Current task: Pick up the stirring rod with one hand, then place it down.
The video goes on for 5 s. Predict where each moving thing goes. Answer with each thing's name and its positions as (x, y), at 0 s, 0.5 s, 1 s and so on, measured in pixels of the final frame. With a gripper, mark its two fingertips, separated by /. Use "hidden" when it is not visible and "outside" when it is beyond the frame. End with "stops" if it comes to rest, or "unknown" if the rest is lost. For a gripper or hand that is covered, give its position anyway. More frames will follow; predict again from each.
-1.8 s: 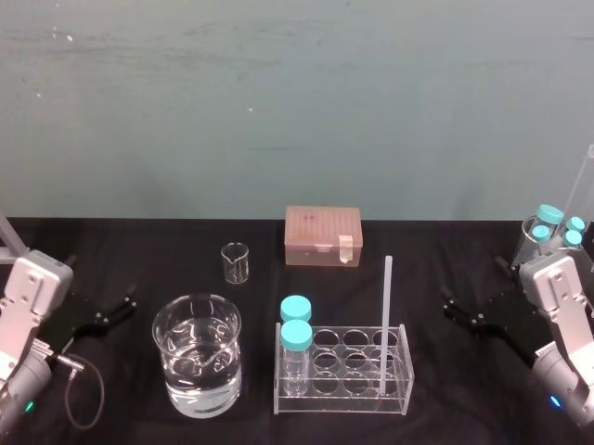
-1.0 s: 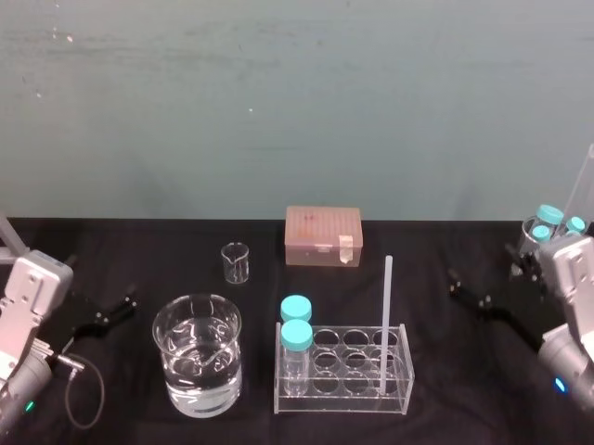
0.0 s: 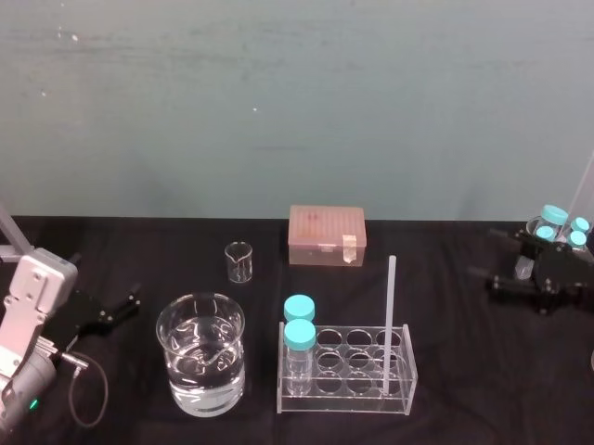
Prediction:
white stirring rod: (389, 325) (389, 325) (389, 325) (389, 325) (389, 325) (389, 325) (389, 325) (390, 325) (394, 316) (395, 275) (394, 203)
robot's right gripper: (463, 269)/(483, 236) (411, 316)/(429, 276) (381, 311)/(403, 280) (372, 314)/(396, 283) (367, 313)/(392, 279) (365, 305)/(390, 273) (368, 300)/(385, 278) (377, 293)/(382, 286) (381, 288)/(383, 285) (389, 249)/(392, 246) (392, 165)/(394, 162)

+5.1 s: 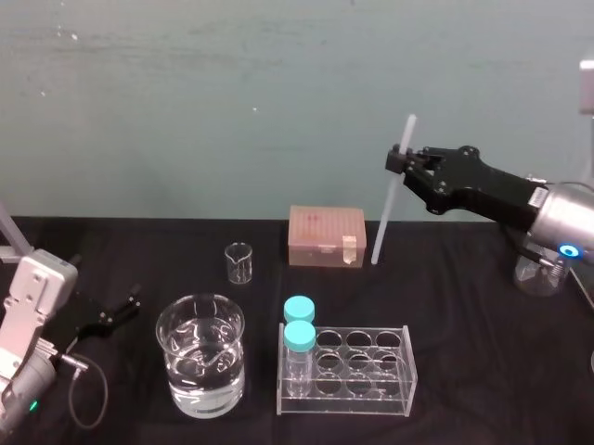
white stirring rod: (394, 189) (383, 181) (384, 169) (391, 161) (390, 160) (388, 160) (388, 160) (388, 160) (388, 160) (388, 160) (395, 159)
robot's right gripper: (386, 153)/(389, 150) (371, 144)/(375, 142) (374, 135)/(377, 133) (385, 125)/(388, 122) stops

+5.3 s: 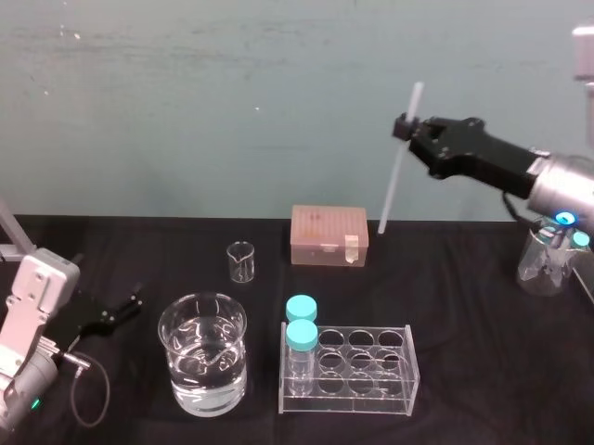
white stirring rod: (400, 158) (413, 206) (426, 253) (425, 281) (417, 296) (408, 308) (401, 322) (399, 326) (398, 327) (396, 329) (392, 338)
robot's right gripper: (395, 119)/(398, 117) (438, 143)/(440, 139) (431, 229)/(431, 225) (414, 248)/(414, 244) (407, 265)/(408, 261) (401, 280)/(402, 276) (395, 296)/(396, 292) (391, 300)/(391, 295) (389, 303)/(390, 298) (389, 303)/(390, 299) (383, 311)/(387, 289)

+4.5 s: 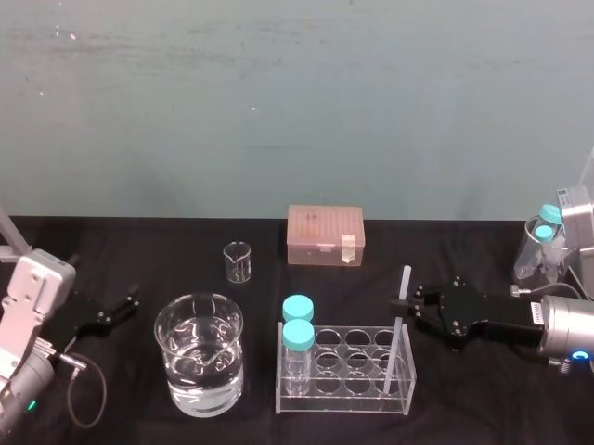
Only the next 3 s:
white stirring rod: (396, 329) (392, 338) (388, 342) (379, 335) (381, 330) (385, 324) (401, 325)
robot's right gripper: (389, 303)/(390, 299) (383, 311)/(387, 289) (382, 322)/(389, 280) (390, 290)/(394, 242) (423, 116)/(450, 77) (426, 113)/(476, 92) (421, 175)/(473, 159)

